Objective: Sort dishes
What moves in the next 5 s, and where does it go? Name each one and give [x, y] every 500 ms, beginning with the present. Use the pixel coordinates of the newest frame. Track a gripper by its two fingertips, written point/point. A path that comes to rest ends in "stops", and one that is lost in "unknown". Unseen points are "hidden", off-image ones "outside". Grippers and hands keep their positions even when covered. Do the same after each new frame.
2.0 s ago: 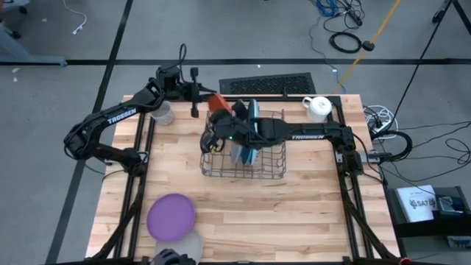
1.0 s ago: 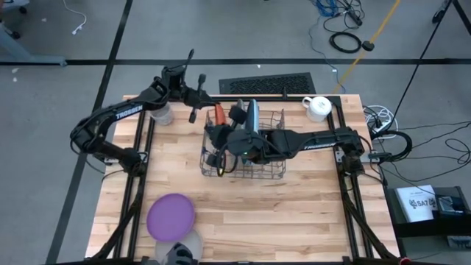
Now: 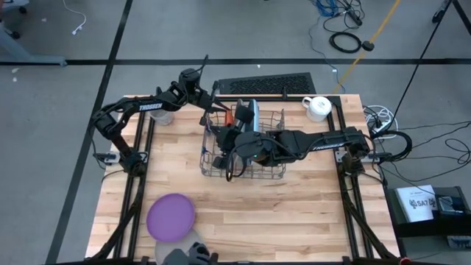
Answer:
orange plate: [230, 132] [230, 133] [231, 133] [231, 132] [229, 132] [228, 131] [227, 134] [226, 140] stops
robot's left gripper: [230, 112]/[230, 112] [231, 114]/[231, 114] [233, 111]/[233, 113] [234, 107]/[232, 115] [234, 105]/[231, 116] [228, 104]/[224, 116] [231, 113]/[227, 125] [233, 119]/[229, 130] [229, 124]/[226, 135] [228, 120]/[224, 132] [220, 116]/[218, 129]

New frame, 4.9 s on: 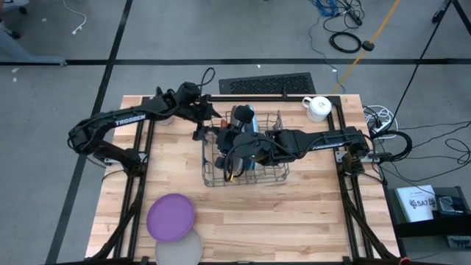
purple plate: [171, 217] [171, 217] [171, 217] [171, 217] [171, 217] [171, 215] [172, 211] [172, 206] [182, 182] [185, 168] [200, 154]
small light gray plate: [179, 247] [179, 247] [179, 247] [179, 247] [179, 247] [179, 248] [180, 249] [181, 251] [195, 250] stops
robot's left gripper: [221, 118]/[219, 130] [210, 106]/[212, 119] [201, 119]/[202, 134] [189, 158]/[187, 170] [185, 181]/[183, 194] [189, 194]/[184, 206] [188, 195]/[187, 199] [180, 183]/[180, 183] [183, 161]/[183, 161] [184, 145]/[184, 145] [194, 127]/[194, 127]
robot's right gripper: [213, 127]/[213, 127] [219, 125]/[219, 125] [242, 120]/[242, 120] [250, 119]/[250, 119] [251, 120]/[251, 120] [252, 124]/[252, 124] stops

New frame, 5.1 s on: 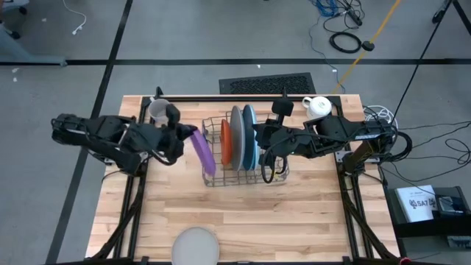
purple plate: [203, 152] [209, 151] [211, 147] [213, 143] [215, 142] [217, 142] [218, 142] [217, 143] [216, 144] [214, 145] [213, 148]
robot's left gripper: [197, 129]/[197, 129] [205, 124]/[205, 124] [211, 120]/[211, 120] [211, 118]/[211, 118] [218, 122]/[218, 122] [219, 123]/[219, 123] [218, 118]/[218, 120] [220, 118]/[219, 126] [217, 114]/[215, 123] [213, 123]/[211, 131] [215, 125]/[214, 133]

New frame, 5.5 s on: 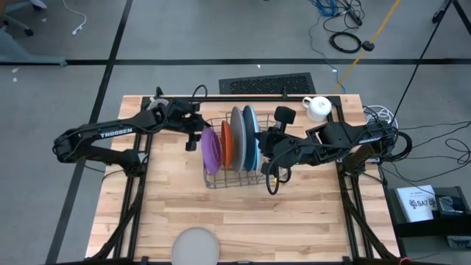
robot's left gripper: [211, 127]/[211, 136] [214, 122]/[214, 131] [212, 124]/[213, 133] [207, 125]/[209, 134] [202, 128]/[203, 137] [194, 130]/[195, 138] [190, 129]/[191, 138] [193, 135]/[194, 143] [210, 124]/[212, 133] [209, 125]/[211, 134] [196, 129]/[198, 138]

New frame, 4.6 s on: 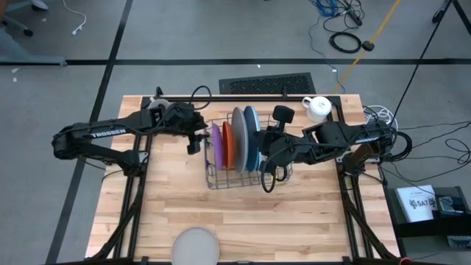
small light gray plate: [195, 250] [195, 250] [195, 250] [195, 250] [195, 250] [195, 250] [194, 246] [191, 233] [190, 205] [196, 173] [204, 148]
robot's left gripper: [208, 126]/[210, 135] [195, 135]/[196, 144] [187, 181]/[186, 190] [189, 206]/[187, 215] [197, 221]/[194, 230] [199, 221]/[196, 230] [199, 218]/[197, 225] [199, 213]/[199, 213] [194, 180]/[194, 180] [188, 149]/[188, 149] [193, 124]/[193, 124]

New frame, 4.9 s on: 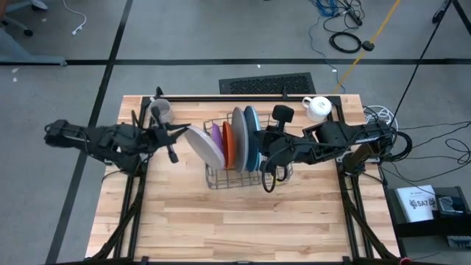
small light gray plate: [205, 147] [204, 149] [204, 141] [209, 140] [213, 141] [216, 143] [215, 143] [213, 142] [212, 146] [212, 149] [211, 151]
robot's left gripper: [191, 125]/[191, 125] [193, 125]/[193, 125] [196, 115]/[196, 115] [206, 115]/[206, 115] [213, 118]/[213, 118] [215, 120]/[215, 121] [216, 117]/[215, 124] [212, 118]/[210, 126] [212, 125]/[210, 133] [211, 128]/[209, 139] [210, 132]/[208, 143]

